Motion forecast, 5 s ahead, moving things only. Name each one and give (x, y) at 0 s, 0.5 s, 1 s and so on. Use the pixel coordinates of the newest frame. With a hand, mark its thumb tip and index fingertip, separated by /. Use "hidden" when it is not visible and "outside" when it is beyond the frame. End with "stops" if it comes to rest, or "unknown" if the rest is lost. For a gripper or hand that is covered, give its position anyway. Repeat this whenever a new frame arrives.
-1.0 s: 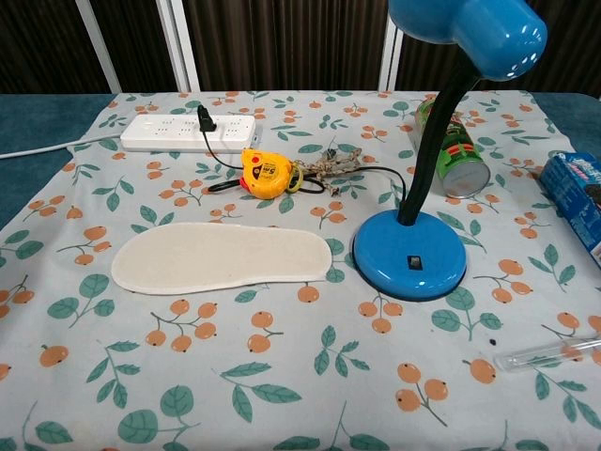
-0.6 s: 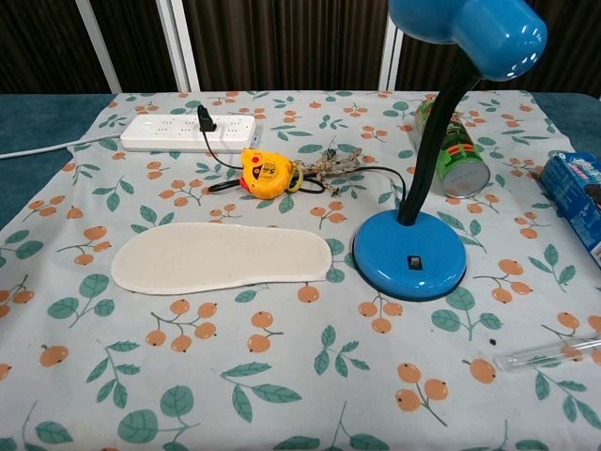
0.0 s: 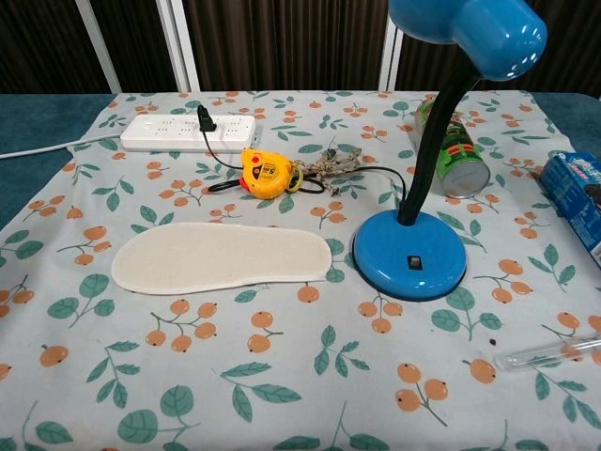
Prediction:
five-fingered robot hand: outside outside outside (519, 286)/(462, 220) (483, 301)/(428, 240) (467, 309)/(413, 250) (468, 317)/(412, 260) (468, 320)/(412, 264) (465, 321)/(410, 263) (490, 288)/(435, 226) (562, 231)/(519, 167)

